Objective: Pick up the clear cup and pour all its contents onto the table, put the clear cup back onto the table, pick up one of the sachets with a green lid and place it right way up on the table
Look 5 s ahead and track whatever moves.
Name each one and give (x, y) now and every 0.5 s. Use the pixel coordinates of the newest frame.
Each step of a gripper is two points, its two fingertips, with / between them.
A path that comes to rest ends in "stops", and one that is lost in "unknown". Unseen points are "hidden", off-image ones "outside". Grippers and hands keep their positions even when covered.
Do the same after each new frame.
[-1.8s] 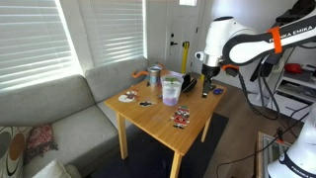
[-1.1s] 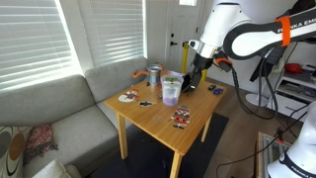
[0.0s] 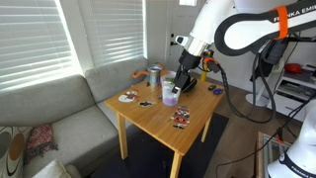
clear plastic cup: (171, 90) (174, 90) (174, 90) (174, 90) (174, 90) (173, 90) (172, 90) (173, 93) (178, 96) (182, 95) (184, 91)
white and purple sachet with green lid: (171, 92) (173, 93) (173, 93) (173, 93) (173, 93) (172, 93) (172, 94) (172, 96) (177, 99) (181, 98) (183, 94)
pale printed sachet with green lid: (172, 90) (174, 91) (174, 91) (174, 91) (174, 91) (173, 91) (173, 92) (173, 94) (178, 97) (182, 96) (184, 92)
gripper: (175, 84)/(174, 92) (173, 85)/(172, 90) (174, 83)/(173, 92) (173, 82)/(172, 91) (172, 83)/(170, 91) (170, 87)/(169, 92) (170, 87)/(170, 88) (172, 82)/(172, 82) (181, 83)/(181, 83) (182, 85)/(182, 84) (182, 82)/(182, 82)

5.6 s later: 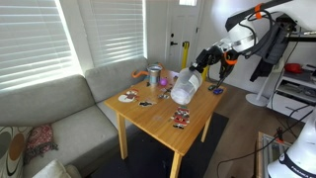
clear plastic cup: (187, 86) (185, 73) (184, 63) (183, 57) (186, 50) (185, 49) (181, 51) (177, 60) (179, 79) (183, 92) (178, 92)
white and purple sachet with green lid: (186, 89) (186, 77) (187, 79) (191, 95) stops
pale printed sachet with green lid: (187, 88) (187, 75) (187, 67) (189, 70) (190, 84) (191, 88) stops
gripper: (191, 72)/(191, 72) (193, 63)/(193, 63) (192, 53)/(193, 52) (192, 52)/(192, 51) (194, 45)/(195, 44) (193, 46)/(194, 45) (190, 44)/(191, 44) (185, 43)/(186, 42) (184, 61)/(184, 60) (186, 76)/(186, 75) (185, 85)/(185, 85)

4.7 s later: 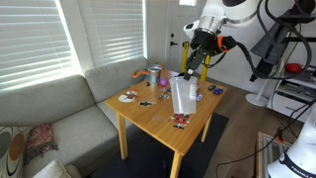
clear plastic cup: (184, 95) (175, 90) (166, 85) (160, 83) (158, 88) (157, 93) (157, 95) stops
gripper: (186, 80)/(186, 80) (182, 86)/(182, 86) (168, 80)/(169, 80) (162, 79)/(162, 80) (161, 88)/(162, 89) (162, 81)/(164, 89) (174, 60)/(176, 70) (176, 57)/(176, 65) (182, 71)/(186, 79) (185, 82)/(192, 89) (181, 88)/(189, 95)

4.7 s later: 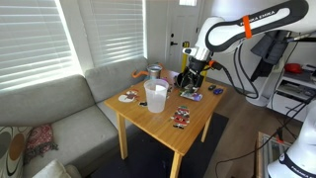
white and purple sachet with green lid: (191, 95) (191, 95) (191, 95) (191, 95) (191, 95) (191, 95) (190, 96) (190, 98) (189, 99) (187, 99) (183, 99)
gripper: (184, 85)/(191, 93) (180, 88)/(188, 94) (177, 88)/(185, 94) (176, 93)/(181, 96) (175, 89)/(183, 94) (176, 90)/(183, 94) (177, 93)/(182, 95) (178, 94)/(180, 95) (177, 96)/(178, 97) (175, 93)/(177, 94) (172, 81)/(174, 82)

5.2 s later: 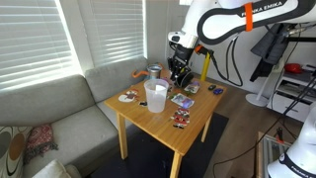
white and purple sachet with green lid: (182, 100) (182, 100) (182, 100) (182, 100) (182, 100) (182, 100) (182, 100) (180, 101) (179, 101) (177, 96) (176, 93)
gripper: (172, 79)/(173, 80) (175, 79)/(180, 85) (177, 78)/(183, 86) (183, 86)/(185, 94) (185, 92)/(183, 97) (183, 93)/(177, 97) (181, 95)/(176, 98) (178, 96)/(176, 97) (176, 96)/(176, 96) (173, 87)/(173, 87) (171, 84)/(171, 84)

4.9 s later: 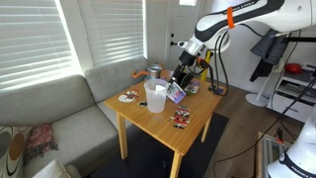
white and purple sachet with green lid: (176, 92) (177, 95) (180, 95) (183, 95) (184, 95) (184, 96) stops
gripper: (171, 84)/(171, 84) (174, 86)/(174, 86) (184, 87)/(184, 87) (185, 87)/(185, 87) (186, 86)/(186, 86) (187, 89)/(187, 89) (188, 88)/(188, 88) (187, 89)/(193, 91) (185, 83)/(198, 88) (186, 69)/(198, 73) (180, 54)/(186, 57)

